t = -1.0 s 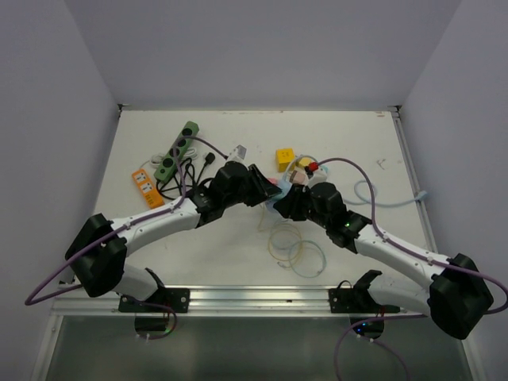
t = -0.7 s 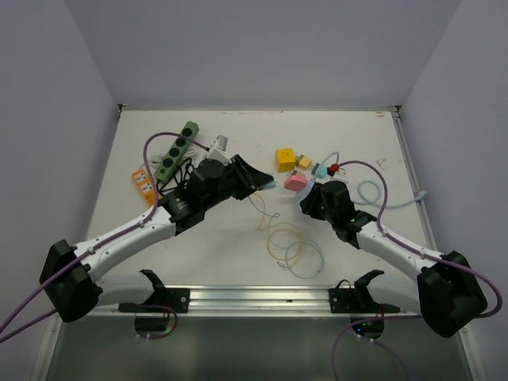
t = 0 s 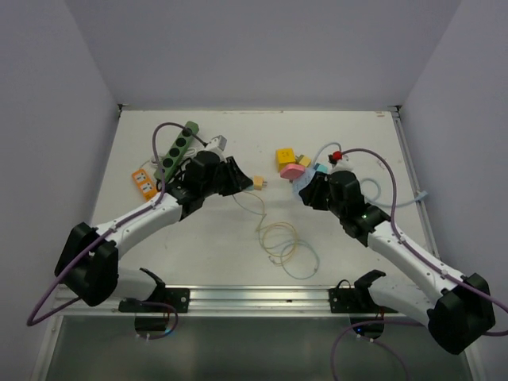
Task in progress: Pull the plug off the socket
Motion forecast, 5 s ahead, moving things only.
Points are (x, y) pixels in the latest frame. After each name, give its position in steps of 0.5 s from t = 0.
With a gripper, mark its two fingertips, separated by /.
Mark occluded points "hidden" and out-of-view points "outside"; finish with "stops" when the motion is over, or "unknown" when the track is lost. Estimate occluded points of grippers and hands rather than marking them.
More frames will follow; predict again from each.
teal charger plug with cable: (246, 186) hidden (250, 198) (240, 206) stops
pink plug: (292, 171) (290, 175) (288, 177) (285, 175) (281, 176) (277, 181) (274, 185) (272, 187) (267, 188) (254, 190) (255, 191)
round light blue socket: (306, 185) (304, 188) (303, 188) (301, 186) (296, 185) (292, 188) (289, 191) (287, 191) (293, 190) (313, 182) (332, 187)
robot's left gripper: (245, 184)/(252, 182) (251, 191)/(258, 191) (244, 183)/(262, 185) (233, 165)/(255, 176) (255, 170)/(273, 190) (264, 173)/(279, 191) (273, 181)/(280, 191) (274, 186)/(276, 189) (268, 189)/(271, 192) (256, 195)/(259, 198) (259, 192)/(262, 193)
robot's right gripper: (301, 192)/(308, 193) (300, 196)/(307, 196) (298, 198)/(306, 198) (298, 194)/(306, 193) (295, 193)/(302, 191) (292, 198)/(299, 195) (289, 200)/(296, 197) (289, 200)/(296, 198) (292, 198)/(300, 196) (308, 192)/(317, 192) (340, 182)/(348, 185)

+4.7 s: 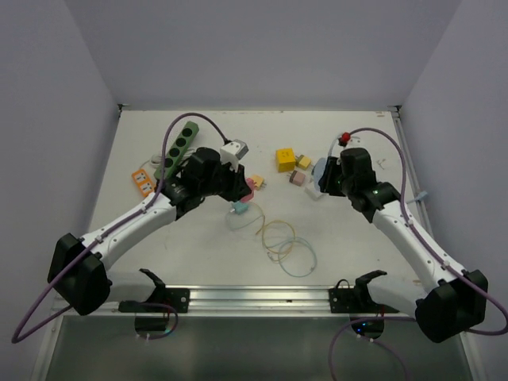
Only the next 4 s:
pink plug: (245, 190) (264, 192) (274, 201) stops
round light blue socket: (321, 175) (342, 198) (342, 205) (340, 205) (345, 212) stops
robot's left gripper: (248, 189)/(251, 191) (268, 191)/(271, 192) (266, 195)/(274, 195) (249, 174)/(268, 176) (202, 148)/(231, 149) (155, 134)/(190, 132) (109, 122)/(150, 115) (51, 138)/(94, 121) (41, 147)/(81, 127)
robot's right gripper: (321, 182)/(330, 182) (345, 201)/(352, 206) (334, 208)/(339, 213) (334, 206)/(339, 212) (333, 216)/(351, 233) (359, 187)/(382, 205) (386, 137)/(420, 152) (407, 137)/(447, 150) (408, 142)/(448, 154)

